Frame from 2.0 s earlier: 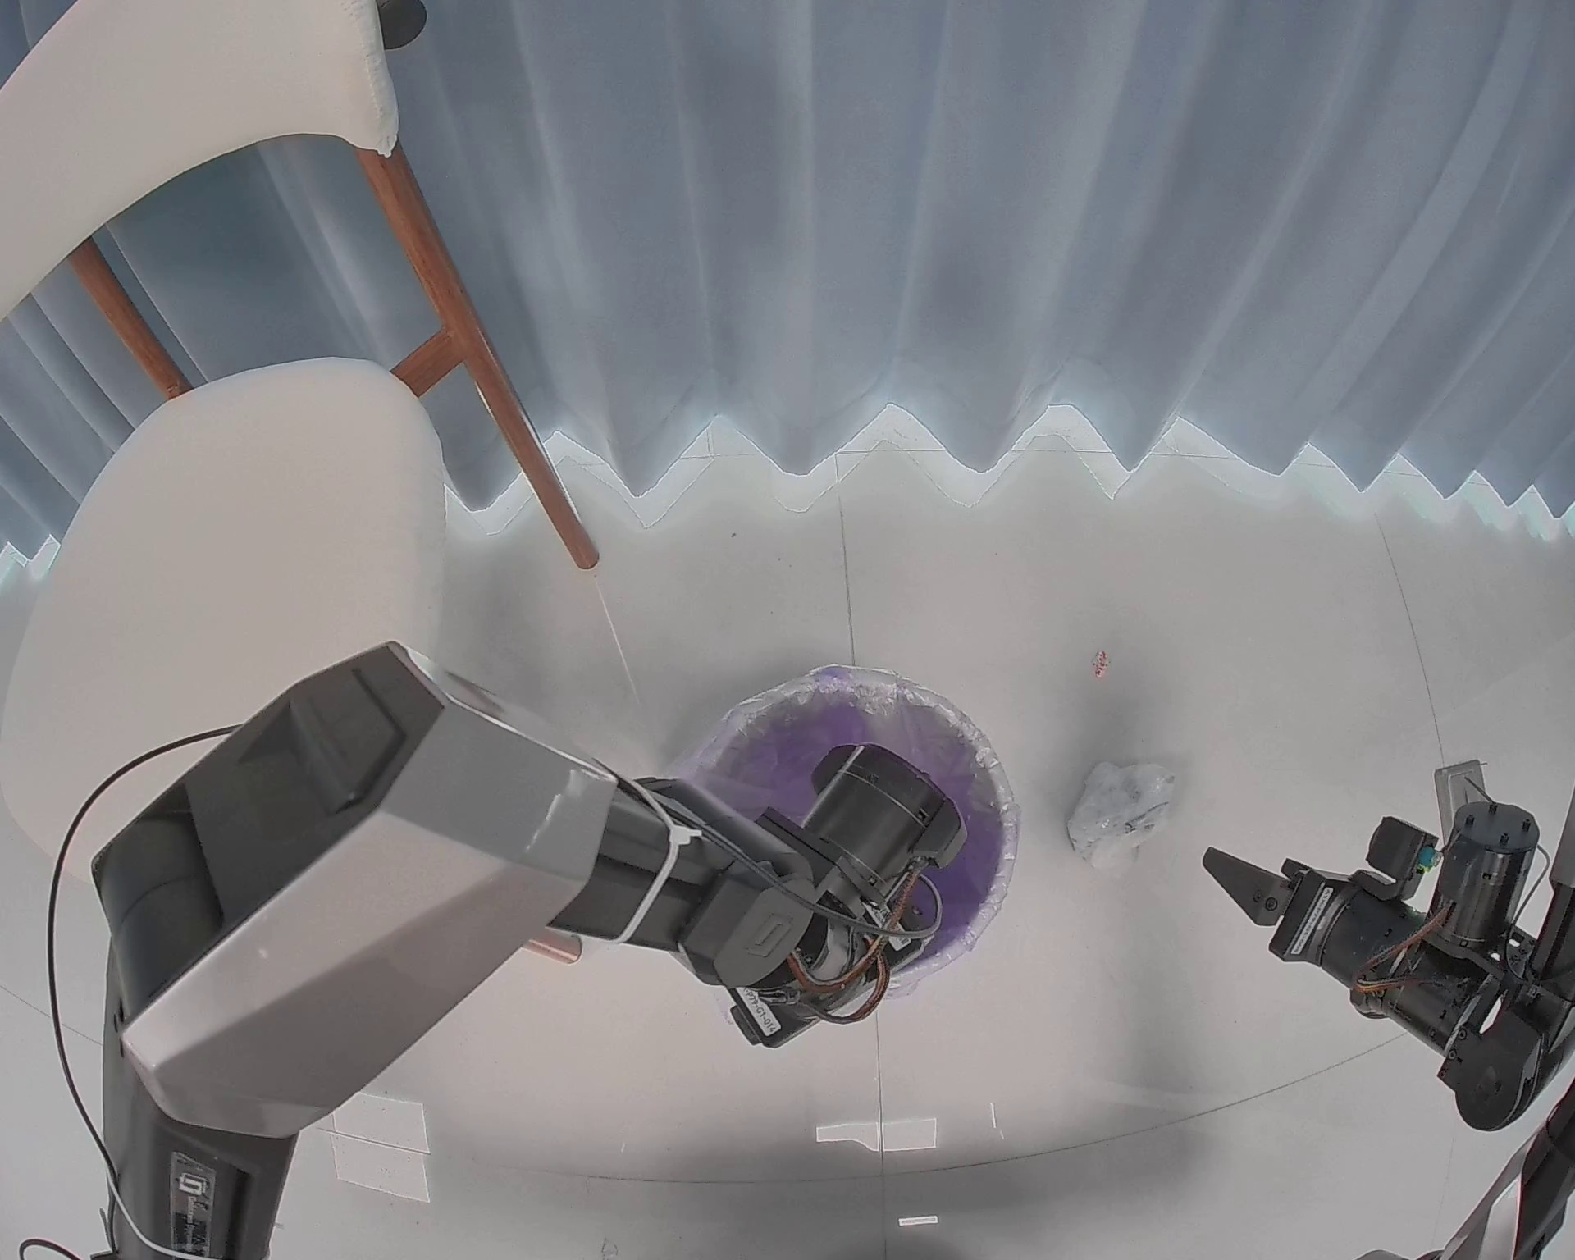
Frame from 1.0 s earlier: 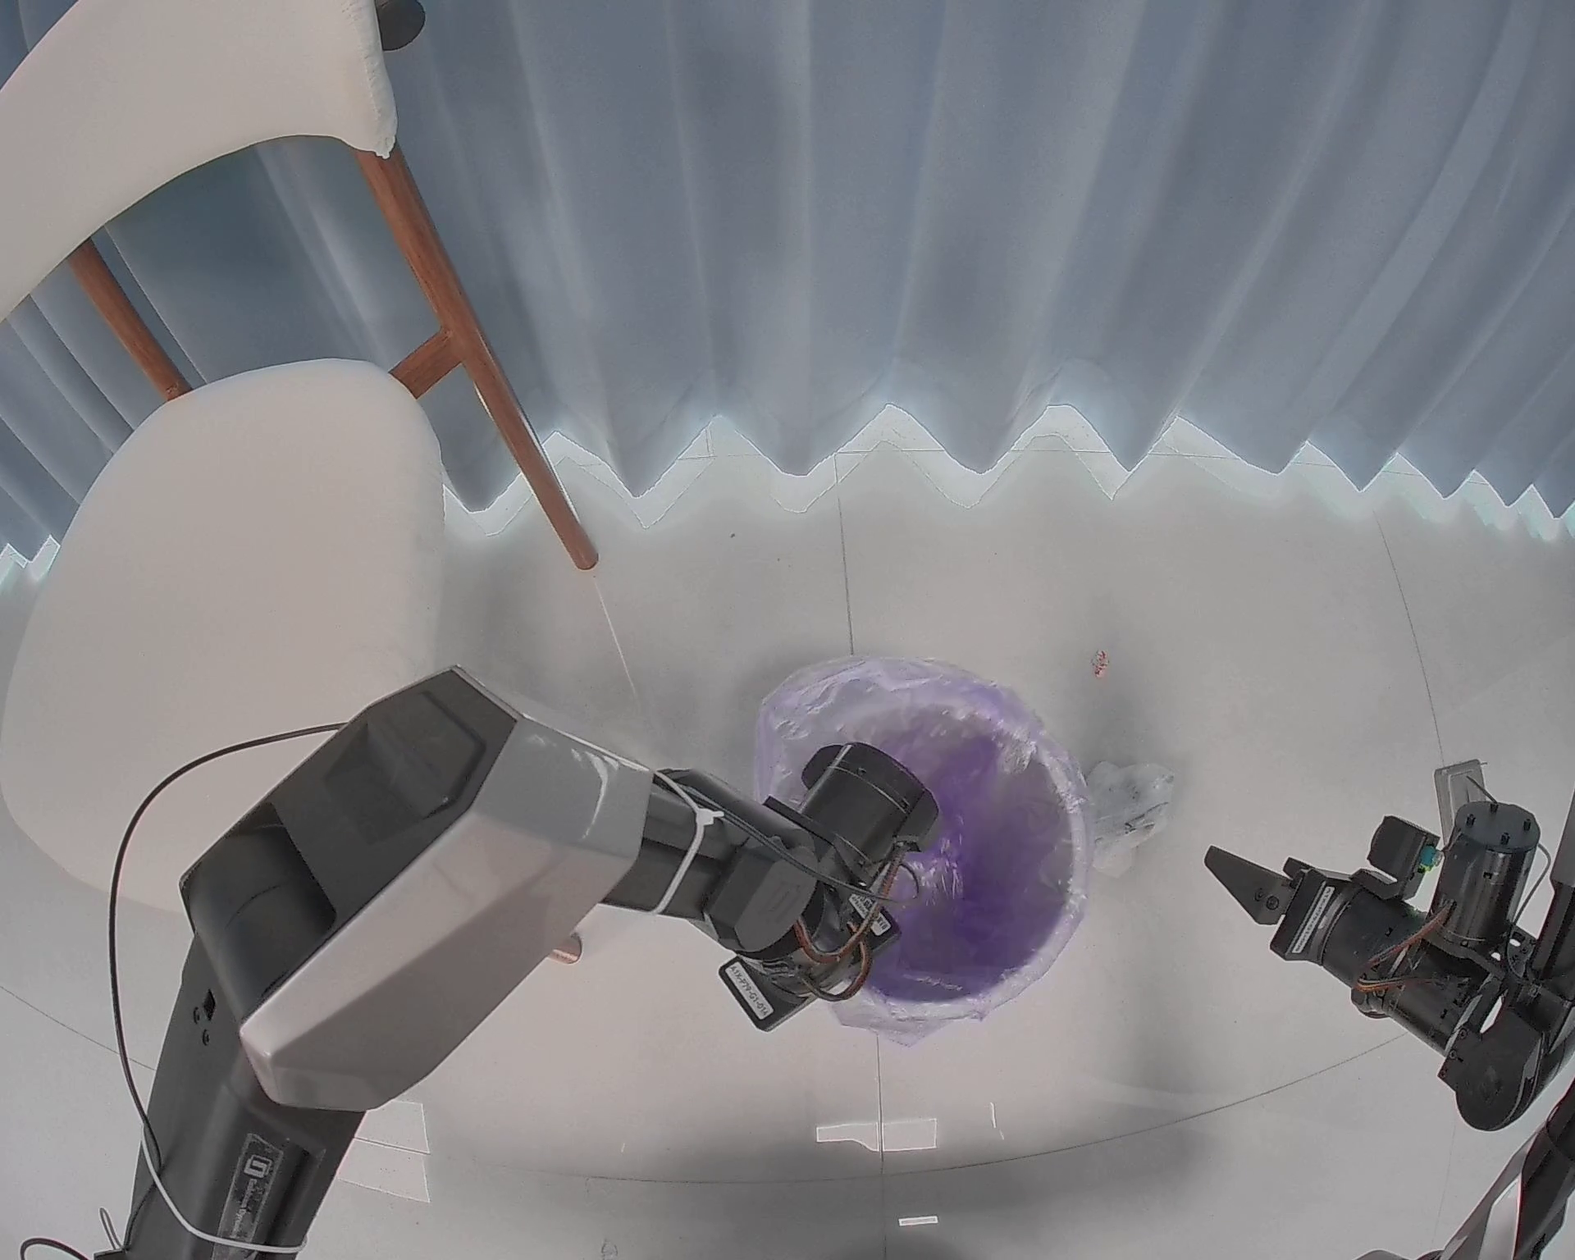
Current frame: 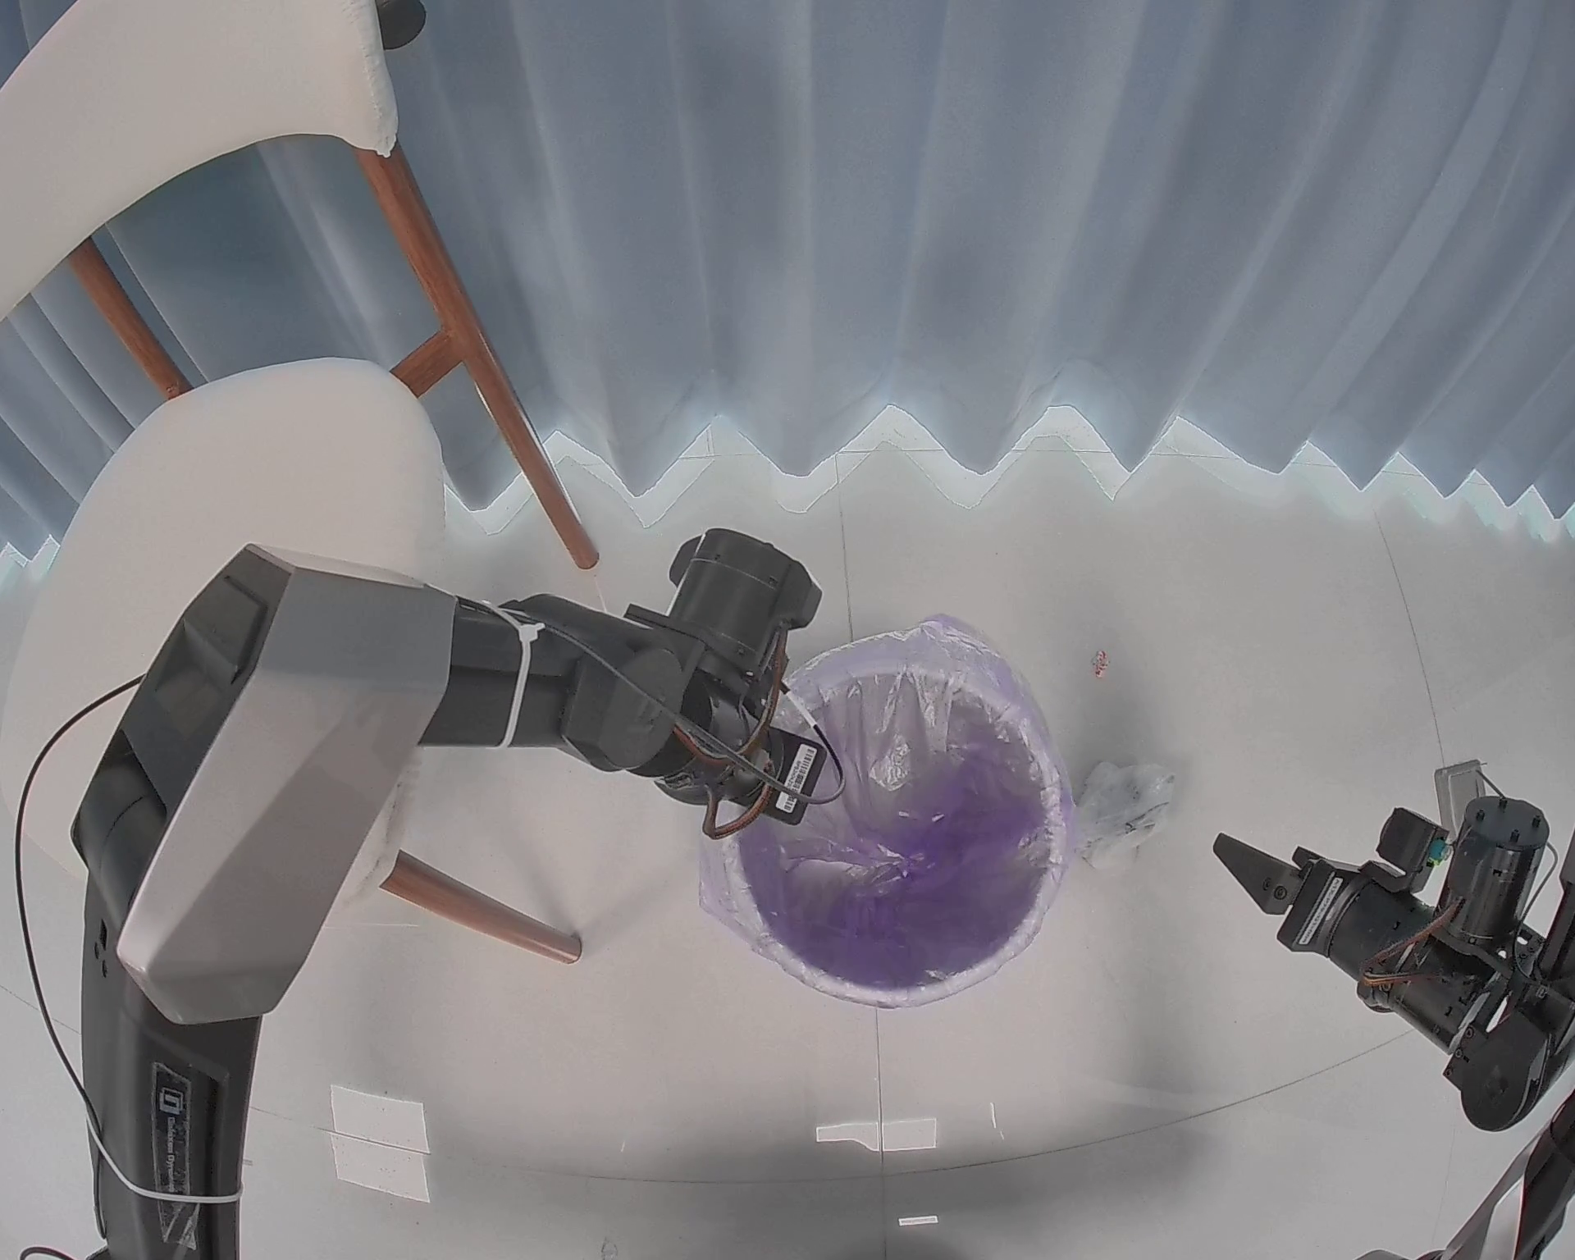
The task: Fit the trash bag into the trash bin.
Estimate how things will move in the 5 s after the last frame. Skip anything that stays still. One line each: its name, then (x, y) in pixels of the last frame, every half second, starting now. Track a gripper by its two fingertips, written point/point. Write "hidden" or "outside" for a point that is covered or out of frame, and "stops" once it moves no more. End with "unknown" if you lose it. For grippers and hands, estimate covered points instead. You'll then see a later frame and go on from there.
round trash bin with purple bag: (893, 815) (861, 829) (842, 817) (823, 805) stops
robot's left gripper: (761, 768)/(776, 774) (767, 731)/(779, 740) (722, 686)/(813, 758) (712, 649)/(817, 732) (597, 622)/(769, 630) (281, 671)/(445, 642) (170, 726)/(306, 699) (169, 749)/(310, 742) (160, 760)/(300, 757) (148, 770)/(282, 767) (146, 788)/(280, 790)
robot's right gripper: (1219, 855)/(1293, 868) (1223, 848)/(1297, 862) (1217, 851)/(1292, 864) (1200, 871)/(1276, 882) (1152, 891)/(1222, 904) (1057, 849)/(1126, 868) (1022, 775)/(1092, 800) (985, 788)/(1055, 809) (1009, 795)/(1014, 796) (988, 792)/(992, 793) (960, 789)/(1011, 798)

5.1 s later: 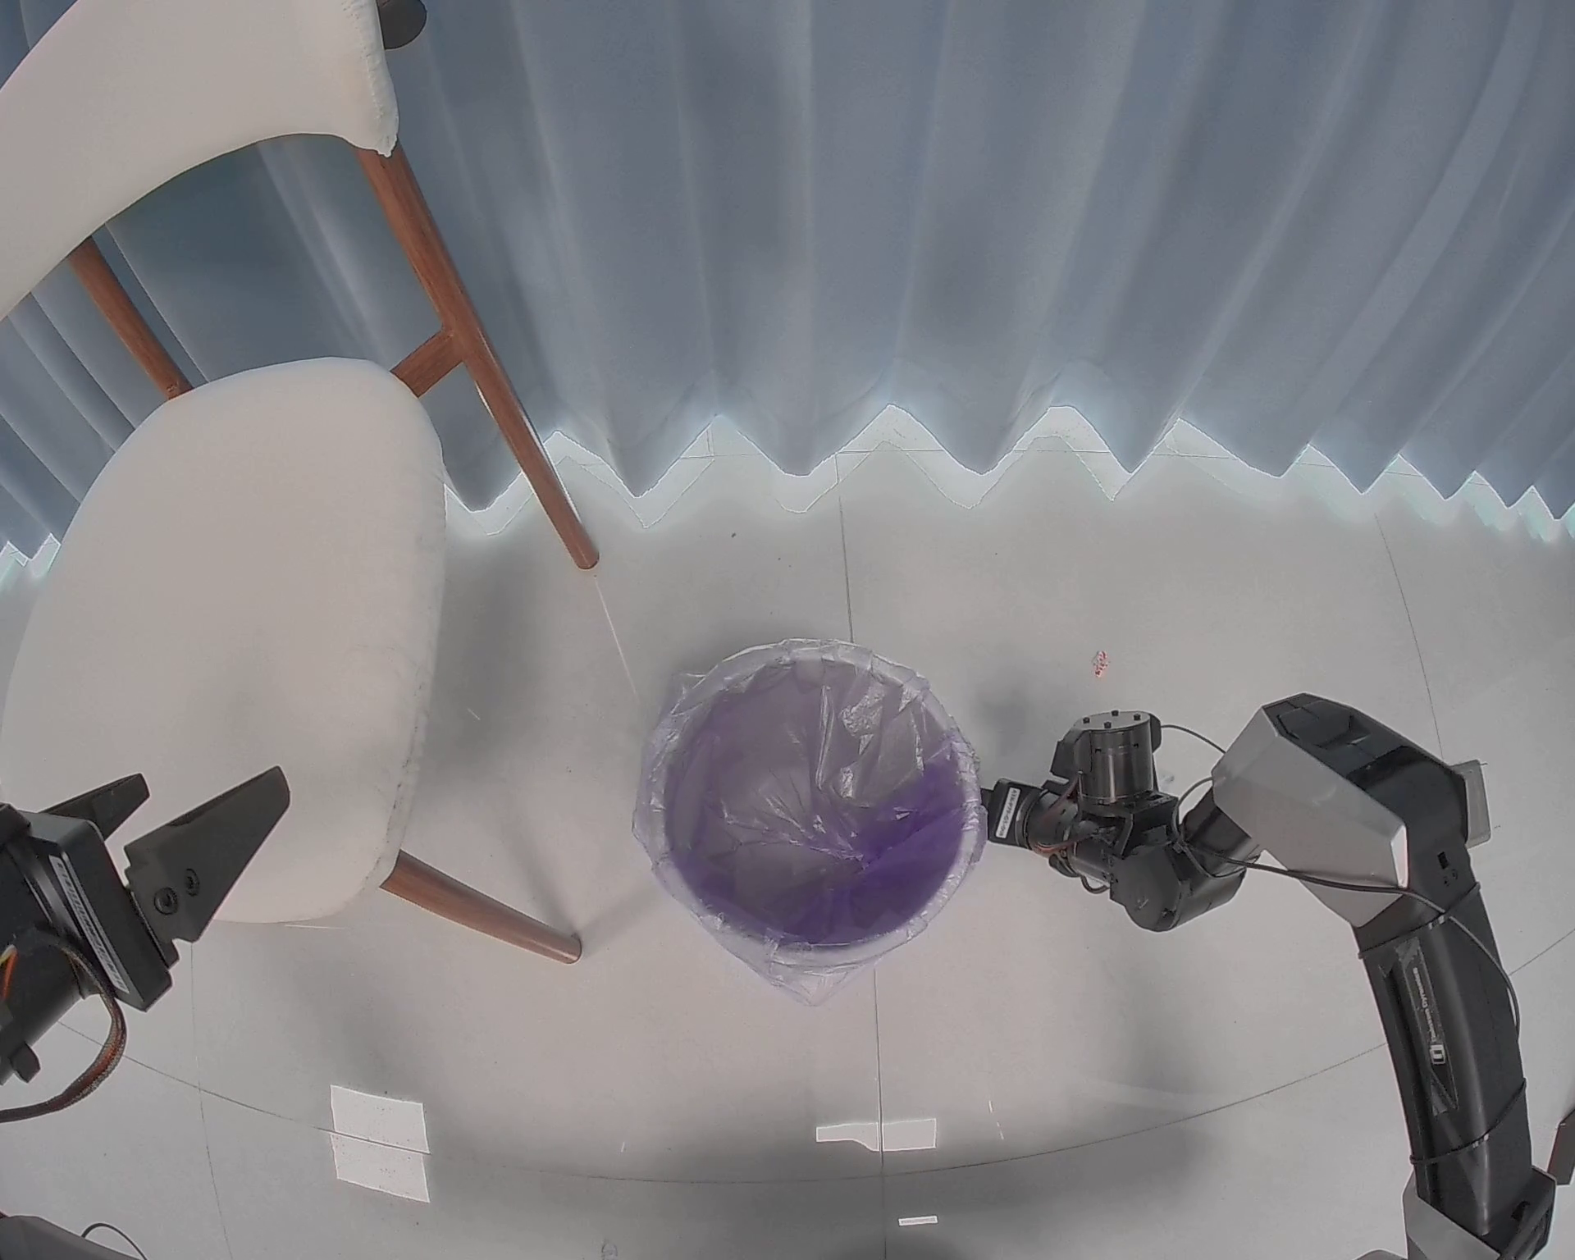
round trash bin with purple bag: (812, 810) (812, 810) (812, 810) (812, 810) (812, 810) (812, 810) (812, 810) (812, 810) (815, 815) (821, 824) (848, 818)
robot's left gripper: (146, 788)/(280, 790) (147, 788)/(280, 791) (152, 792)/(290, 798) (155, 798)/(296, 805) (202, 818)/(346, 846) (323, 904)/(446, 993) (304, 739)/(377, 669) (289, 761)/(358, 696) (311, 828)/(394, 864) (300, 826)/(380, 865) (329, 841)/(401, 896)
robot's right gripper: (952, 797)/(1025, 811) (977, 881)/(1060, 884) (960, 879)/(1044, 881) (949, 885)/(1036, 892) (969, 899)/(1056, 912) (1061, 915)/(1145, 926) (1118, 903)/(1215, 936) (946, 872)/(1067, 909) (917, 821)/(1027, 865) (930, 848)/(974, 864) (984, 822)/(998, 822)

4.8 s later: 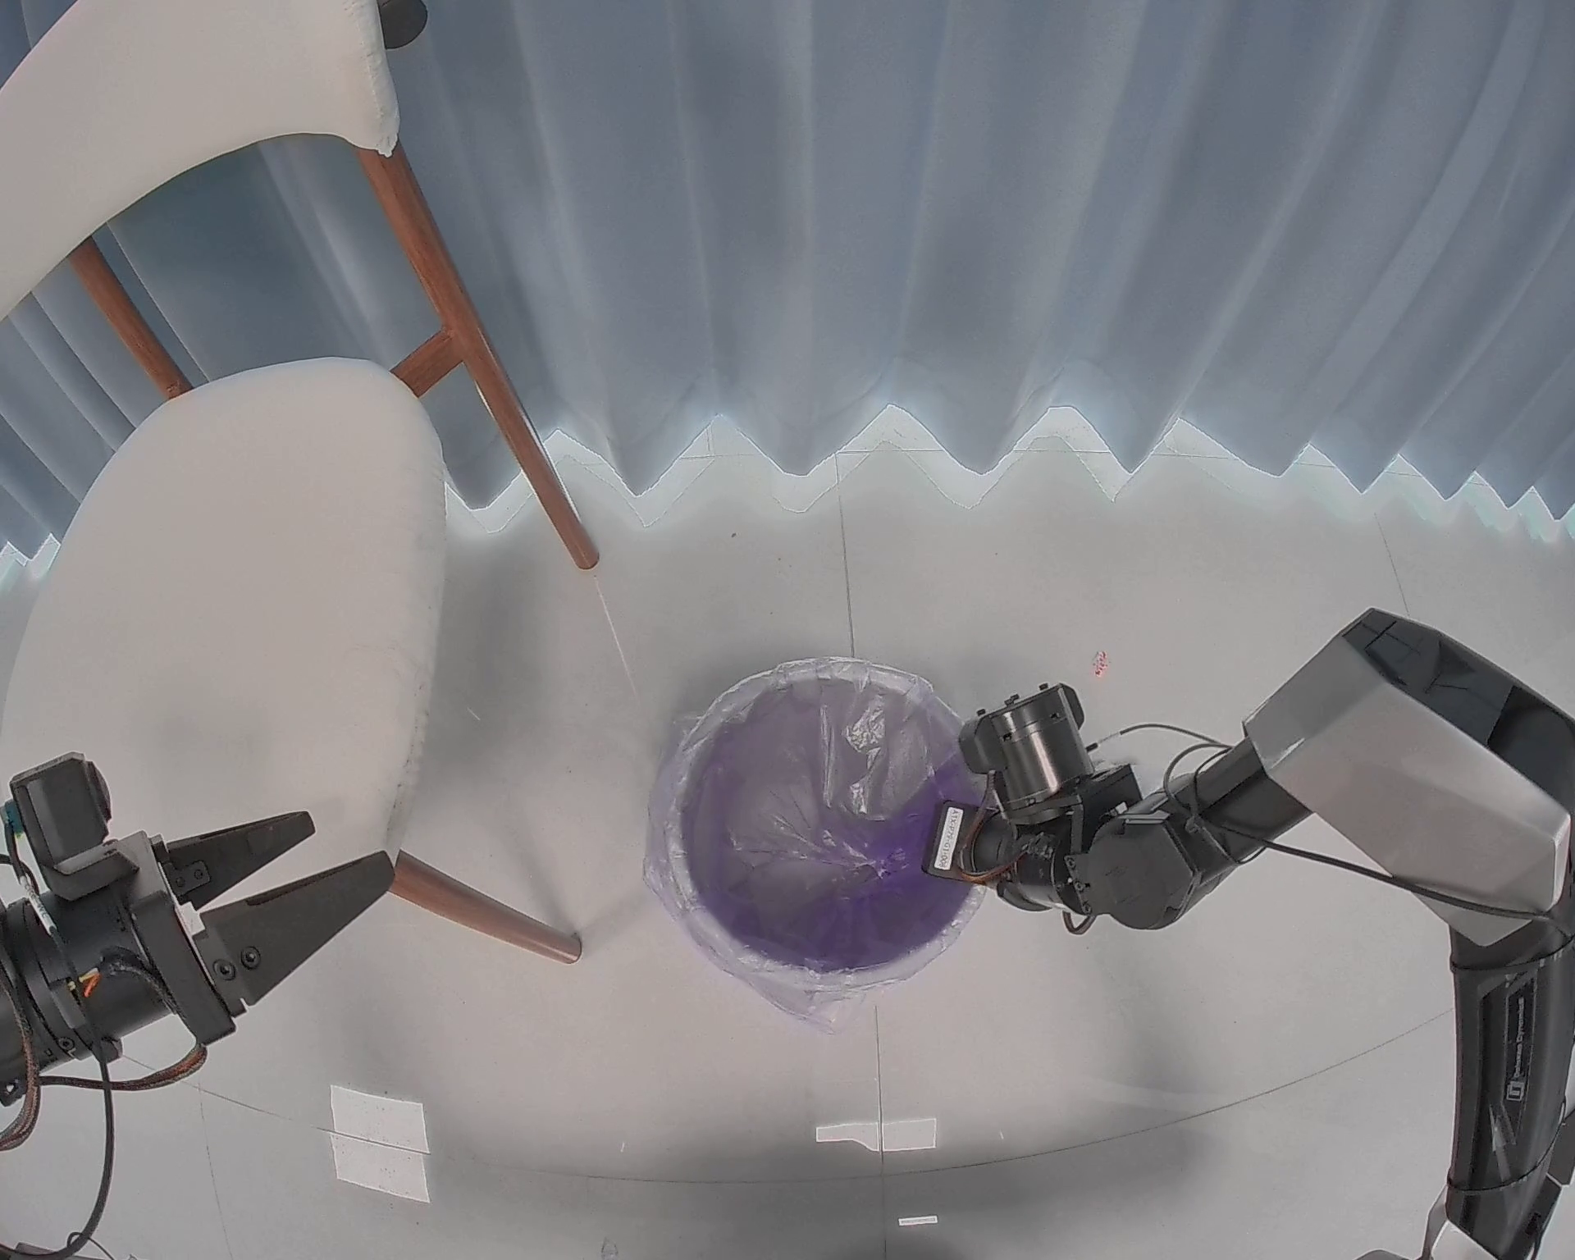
round trash bin with purple bag: (824, 829) (883, 802) (886, 822) (851, 800) stops
robot's left gripper: (309, 822)/(383, 868) (367, 856)/(442, 913) (397, 859)/(477, 913) (397, 866)/(477, 919) (432, 876)/(516, 944) (560, 922)/(675, 991) (716, 931)/(730, 939) (750, 976)/(755, 979) (784, 938)/(790, 939) (772, 942)/(777, 944) (762, 974)/(767, 975)
robot's right gripper: (955, 846)/(968, 849) (996, 767)/(1008, 764) (972, 751)/(983, 744) (933, 752)/(1020, 700) (1005, 712)/(1098, 668) (1178, 729)/(1270, 697) (1275, 744)/(1362, 710) (1305, 755)/(1390, 719) (1309, 758)/(1394, 721) (1324, 763)/(1408, 724) (1338, 801)/(1420, 759)

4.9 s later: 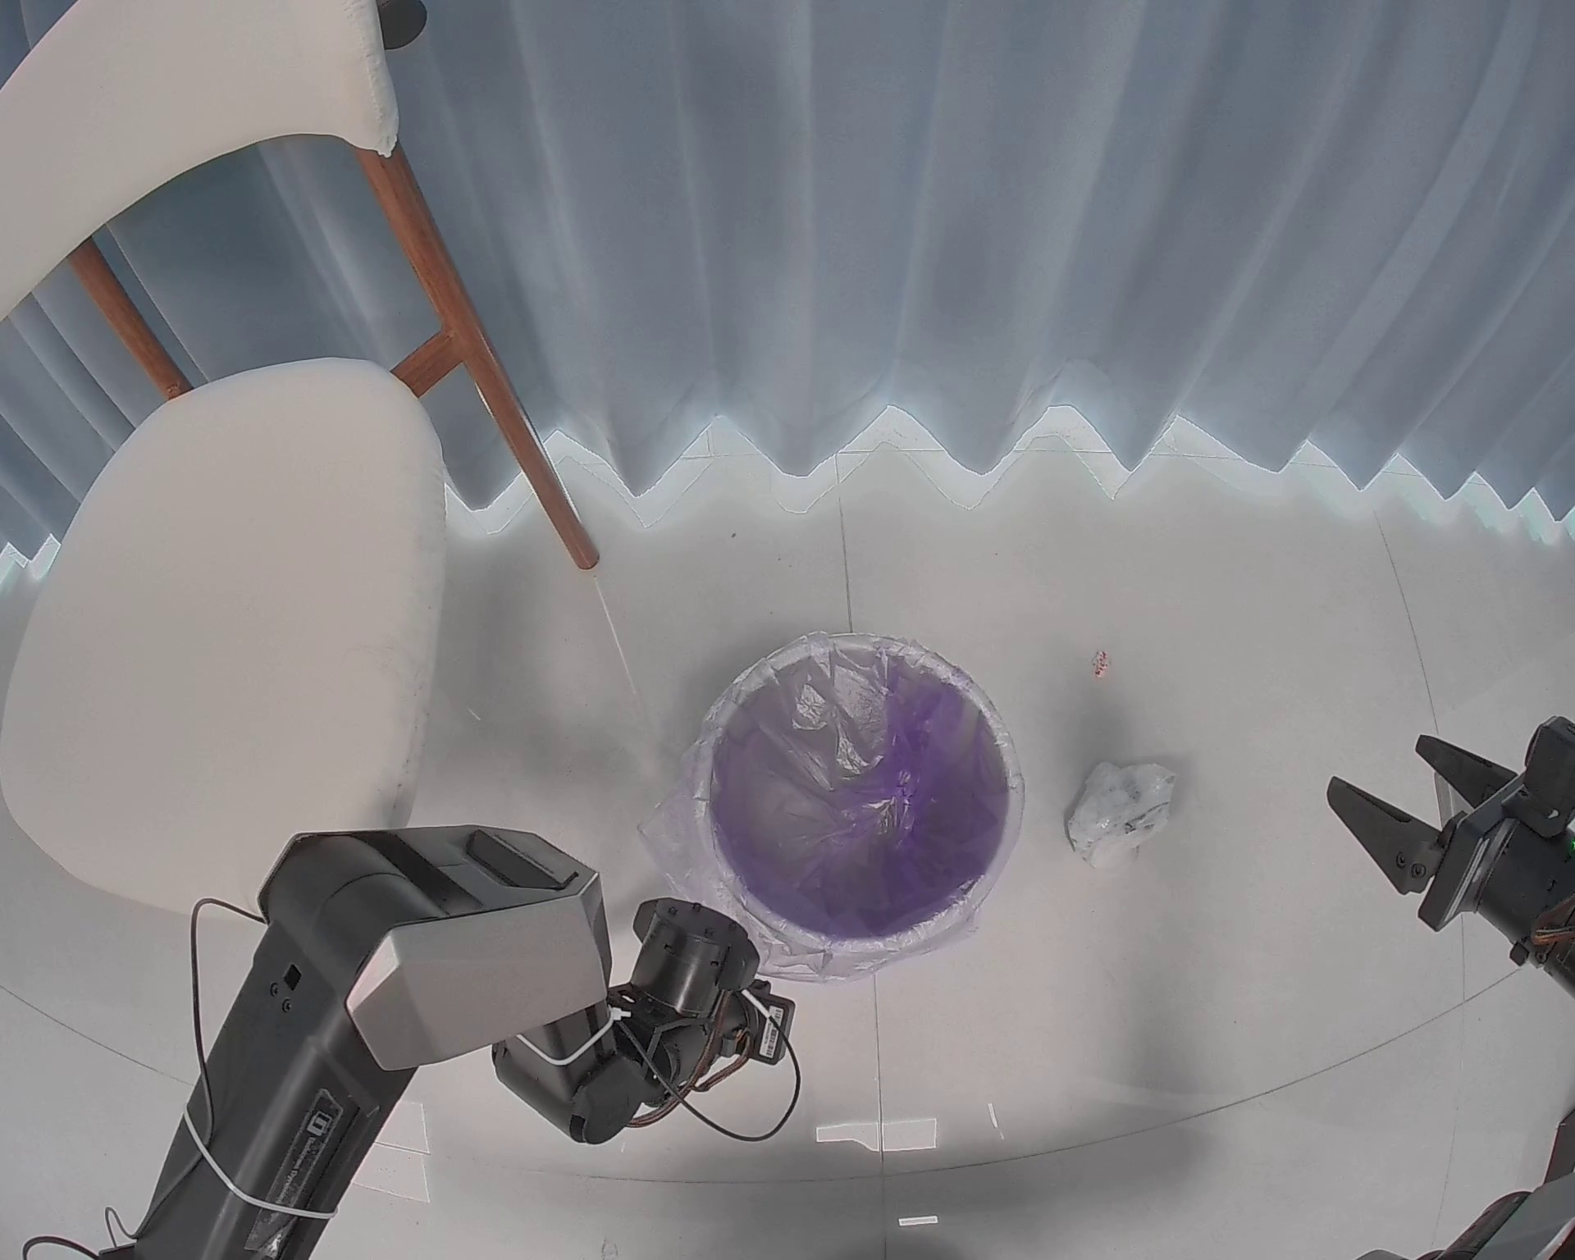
crumpled white paper: (1120, 810) (1120, 810) (1120, 810) (1120, 810) (1120, 810) (1120, 810) (1120, 810) (1120, 810) (1168, 816) (1228, 823) (1202, 809)
robot's left gripper: (758, 987)/(763, 988) (744, 982)/(749, 984) (623, 873)/(748, 902) (360, 686)/(479, 679) (135, 613)/(240, 587) (72, 591)/(178, 577) (39, 591)/(143, 579) (12, 608)/(114, 587) (10, 634)/(113, 620) (23, 673)/(130, 670) (40, 789)/(143, 810)
robot's right gripper: (1334, 798)/(1417, 757) (1342, 830)/(1423, 786) (1344, 883)/(1429, 842) (1291, 858)/(1377, 864) (1221, 796)/(1297, 835) (1173, 790)/(1244, 829) (1141, 772)/(1209, 809) (1112, 787)/(1174, 821) (1141, 781)/(1147, 786) (1238, 801)/(1245, 807) (1312, 895)/(1319, 895)

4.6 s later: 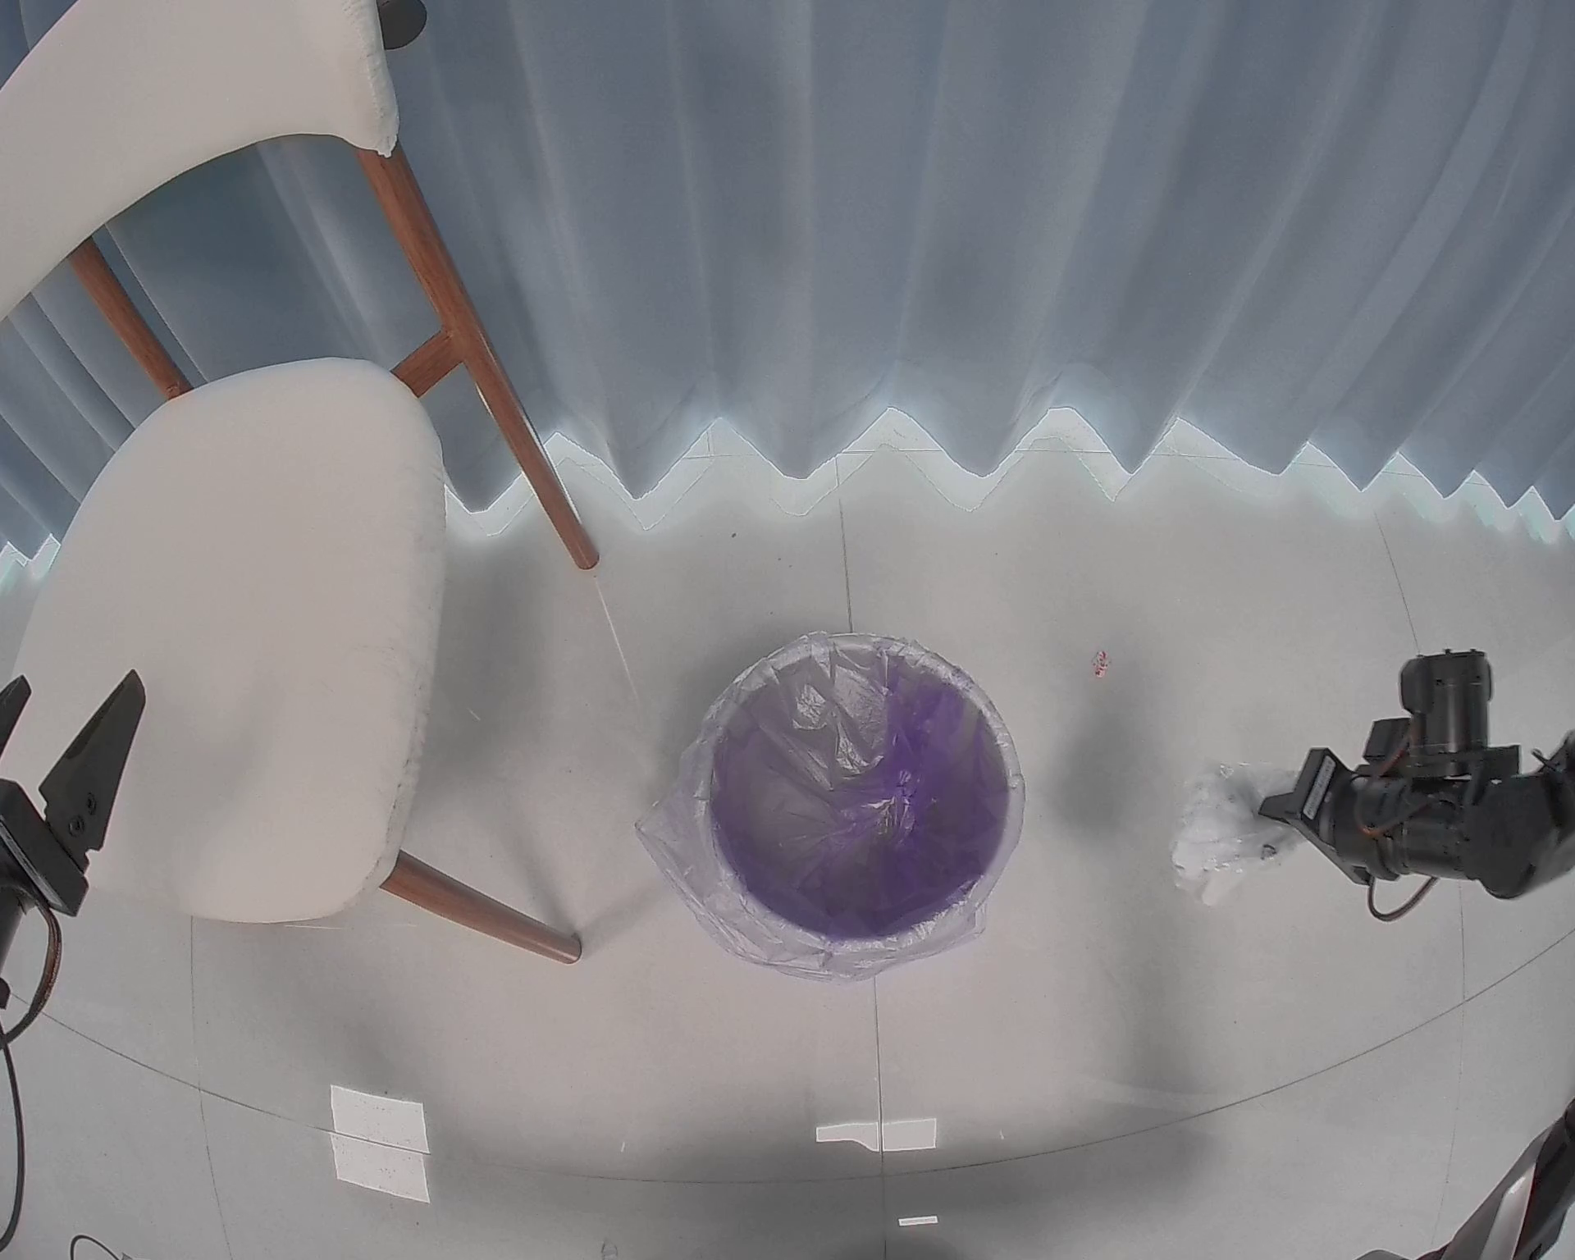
crumpled white paper: (1240, 824) (1192, 805) (1144, 787) (1079, 776) (988, 777) (898, 778) (879, 810) (859, 842) stops
robot's left gripper: (28, 687)/(135, 687) (43, 834)/(141, 854) outside/(75, 968) (38, 1067)/(132, 1086) (109, 1079)/(228, 1155) stops
robot's right gripper: (1263, 813)/(1269, 818) (1306, 915)/(1312, 912) (1219, 853)/(1226, 846) (1079, 726)/(1088, 721) (953, 730)/(963, 725) (920, 769)/(929, 764) (866, 802)/(960, 754) (918, 740)/(1019, 694) (1238, 660)/(1325, 635) (1440, 831)/(1506, 773) (1430, 1094)/(1514, 1017)

